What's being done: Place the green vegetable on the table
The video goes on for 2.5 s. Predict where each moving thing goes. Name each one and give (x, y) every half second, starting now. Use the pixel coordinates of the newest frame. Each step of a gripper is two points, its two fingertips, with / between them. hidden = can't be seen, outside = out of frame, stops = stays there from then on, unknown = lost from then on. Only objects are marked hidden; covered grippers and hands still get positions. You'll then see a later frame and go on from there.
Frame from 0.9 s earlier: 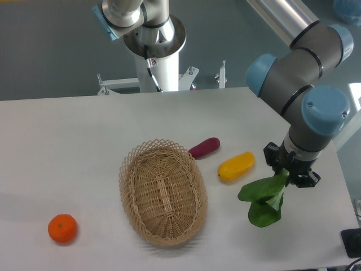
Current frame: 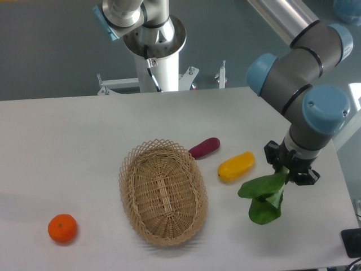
green bok choy: (266, 194) (256, 154) (248, 130) (241, 131) (241, 135) (241, 135)
gripper: (282, 179)/(282, 179) (273, 140)/(273, 140) (268, 125)/(268, 125) (262, 134)/(255, 111) (278, 142)/(265, 118) (297, 170)/(274, 146)

